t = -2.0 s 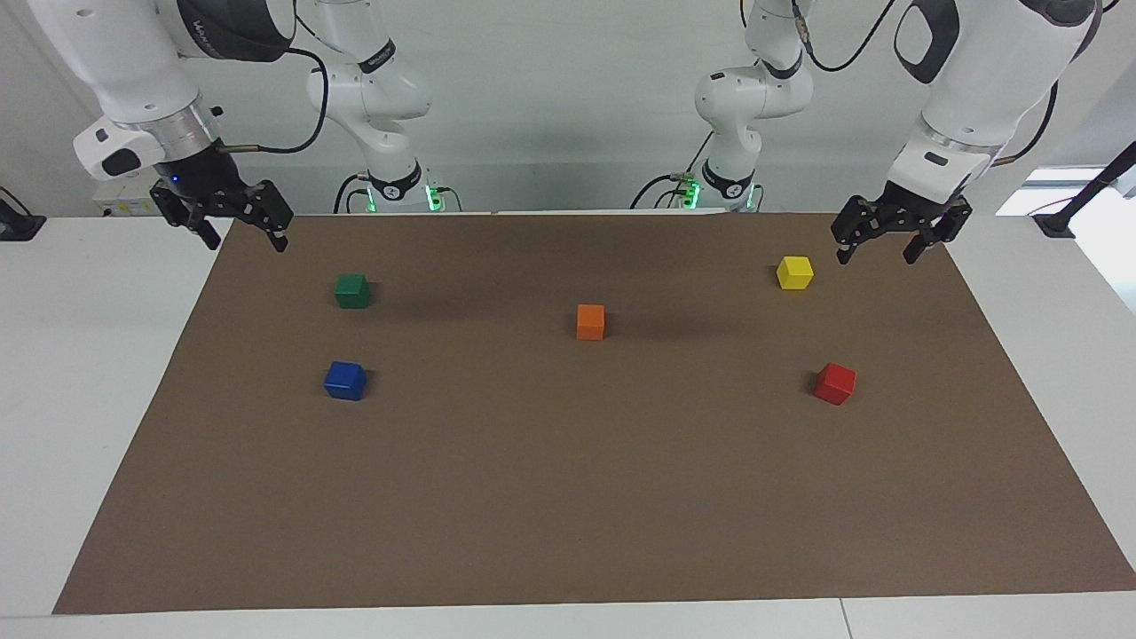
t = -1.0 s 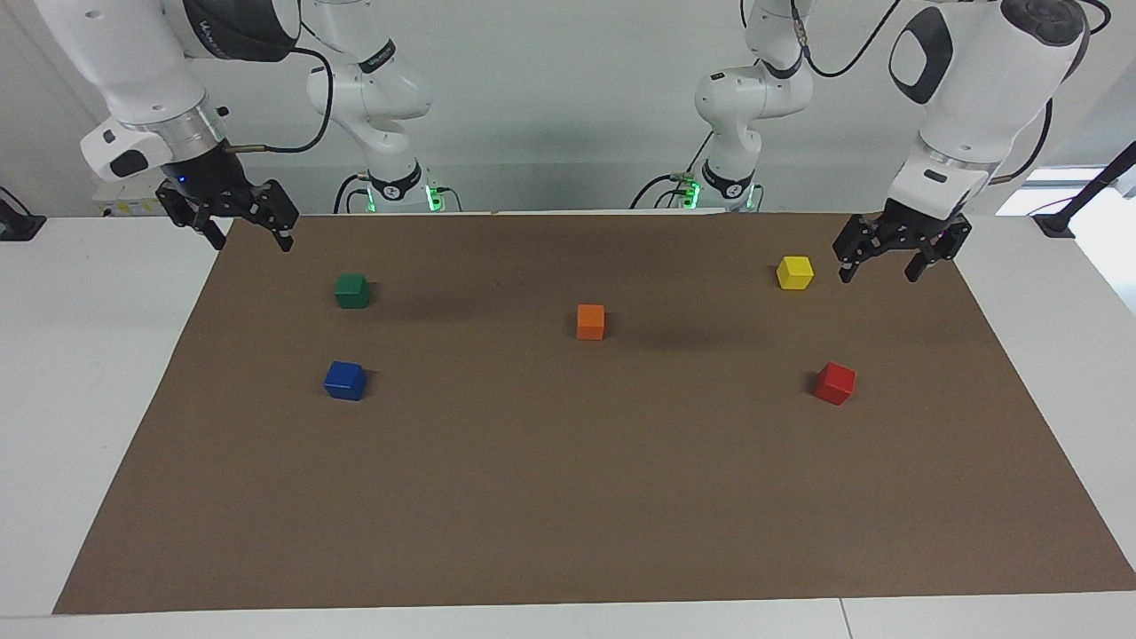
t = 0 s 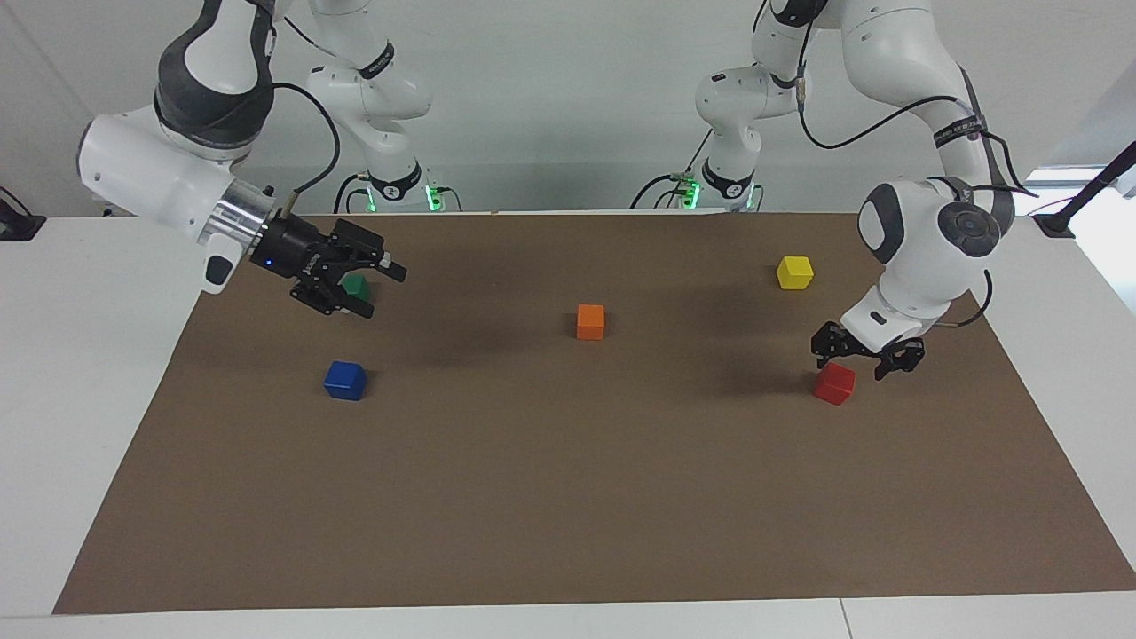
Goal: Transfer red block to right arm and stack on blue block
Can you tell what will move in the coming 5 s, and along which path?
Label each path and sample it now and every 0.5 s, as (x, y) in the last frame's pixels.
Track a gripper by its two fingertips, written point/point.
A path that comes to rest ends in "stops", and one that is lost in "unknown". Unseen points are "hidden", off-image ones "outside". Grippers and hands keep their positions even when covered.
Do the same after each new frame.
red block: (834, 383) (834, 383) (835, 382) (837, 376) (797, 295) (697, 199) (644, 203) (619, 233) (598, 230) (585, 238) (576, 246)
robot's left gripper: (822, 366)/(876, 376) (814, 375)/(864, 386) (805, 383)/(854, 394) (812, 384)/(840, 390) (800, 306)/(827, 306) (674, 193)/(694, 182) (638, 231)/(637, 205) (605, 255)/(599, 231) (584, 254)/(579, 230) (569, 277)/(561, 252) (556, 279)/(547, 254)
robot's right gripper: (374, 311)/(404, 277) (452, 276)/(442, 230) (508, 258)/(475, 227) (546, 245)/(509, 216) (561, 256)/(524, 229) (581, 261)/(547, 233) (586, 265)/(553, 237) (586, 268)/(554, 240) (586, 270)/(555, 242) (586, 270)/(555, 242) (591, 264)/(570, 245)

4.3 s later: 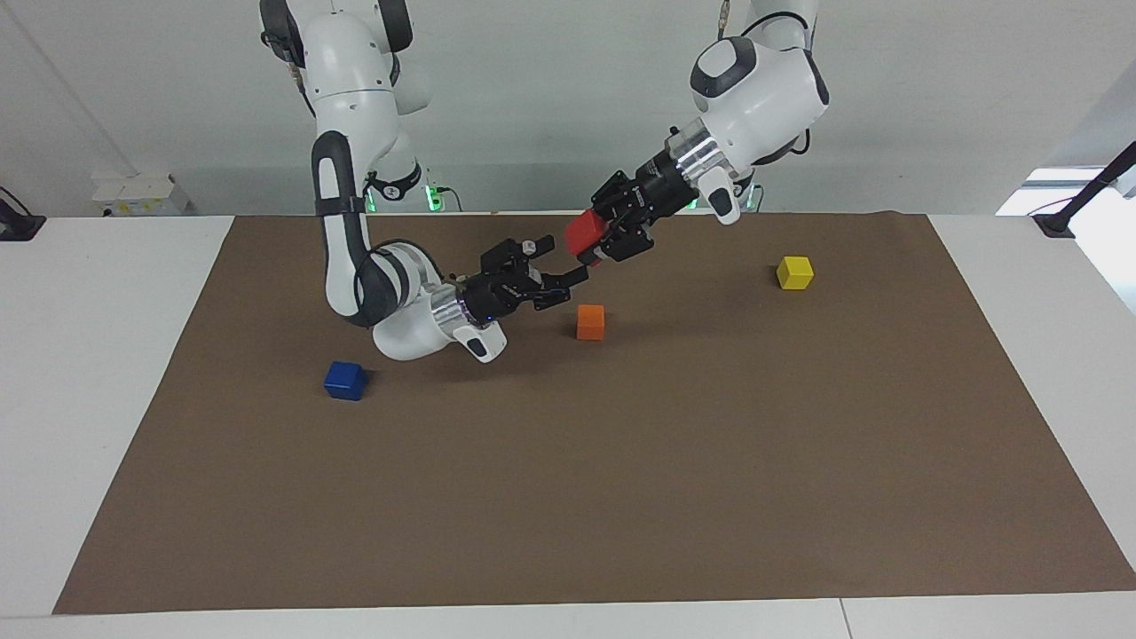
red block: (588, 236) (579, 243) (571, 250) (565, 258) (572, 270) (540, 282) (419, 323) (306, 361) (304, 370) (314, 379) (321, 380)
robot's left gripper: (574, 269)/(566, 245) (556, 279)/(547, 254) (557, 281)/(548, 255) (562, 282)/(551, 252) (655, 254)/(641, 211) (754, 284)/(751, 255) (833, 291)/(858, 265) (849, 248)/(902, 233) (826, 245)/(881, 233) (821, 233)/(879, 222) (824, 233)/(884, 225)
robot's right gripper: (586, 270)/(555, 242) (589, 269)/(560, 243) (592, 264)/(573, 247) (595, 267)/(577, 250) (594, 287)/(580, 273) (485, 327)/(486, 318) (386, 350)/(405, 349) (300, 373)/(331, 376) (291, 384)/(324, 390) (305, 390)/(335, 399) (313, 390)/(341, 400)

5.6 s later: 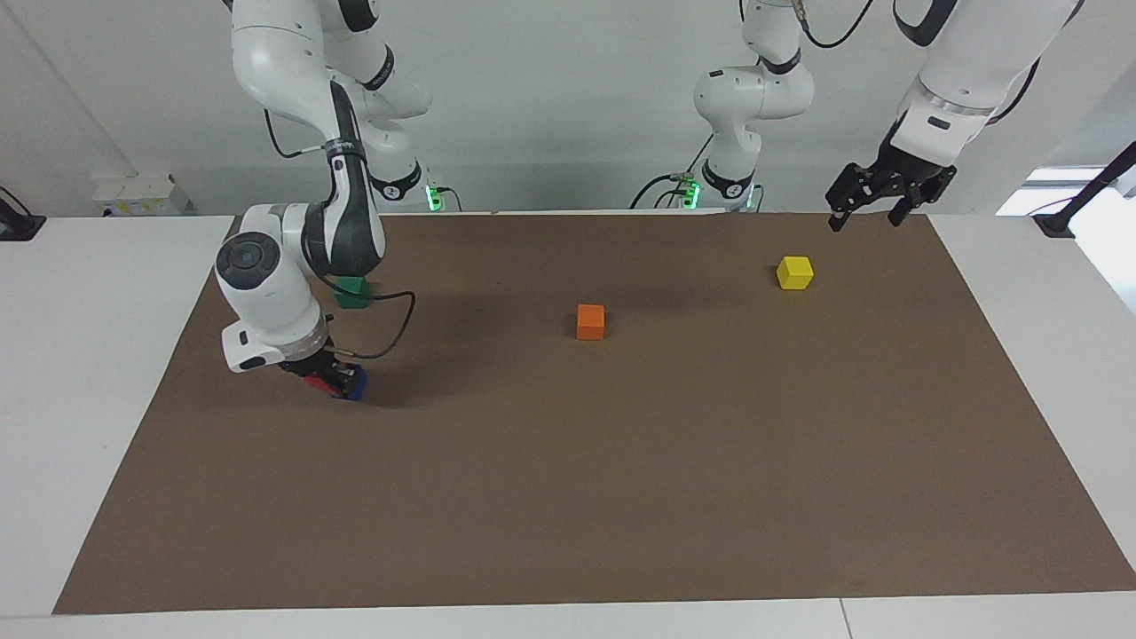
robot's right gripper: (315, 383)/(344, 393) (318, 376)/(346, 386) (321, 377)/(350, 387) (322, 375)/(350, 385) (319, 374)/(352, 385) (316, 372)/(354, 385) (316, 373)/(354, 385) (315, 375)/(353, 387) (312, 381)/(352, 392) (308, 376)/(355, 388) (286, 300)/(345, 306)

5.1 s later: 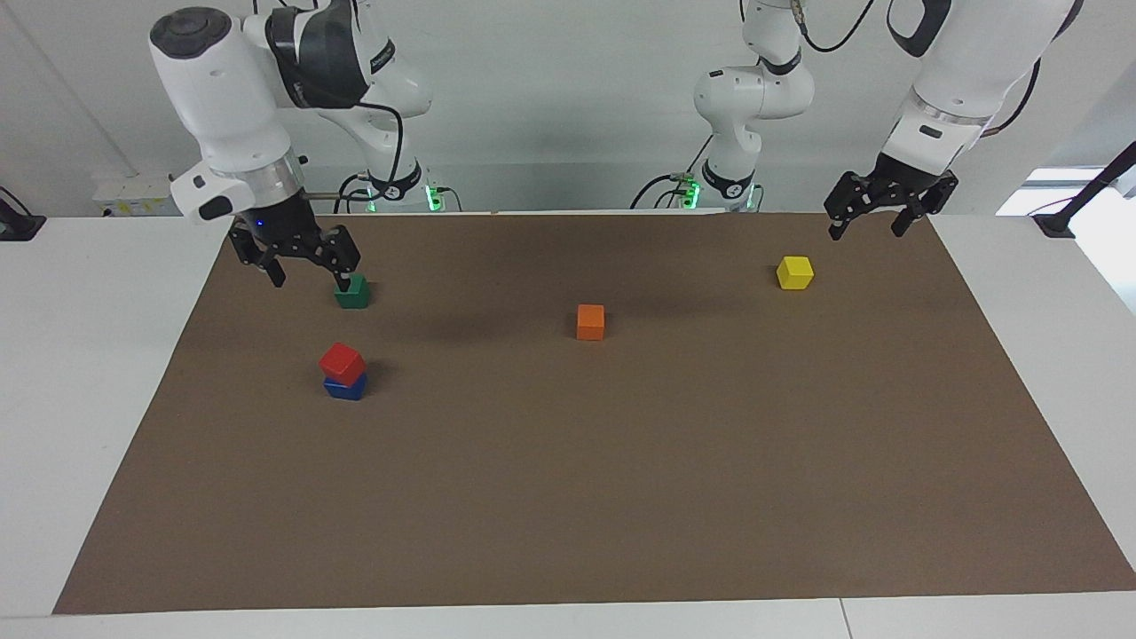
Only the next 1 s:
robot's right gripper: (282, 283)/(343, 288) (251, 222)/(316, 223) (245, 229)/(309, 231)

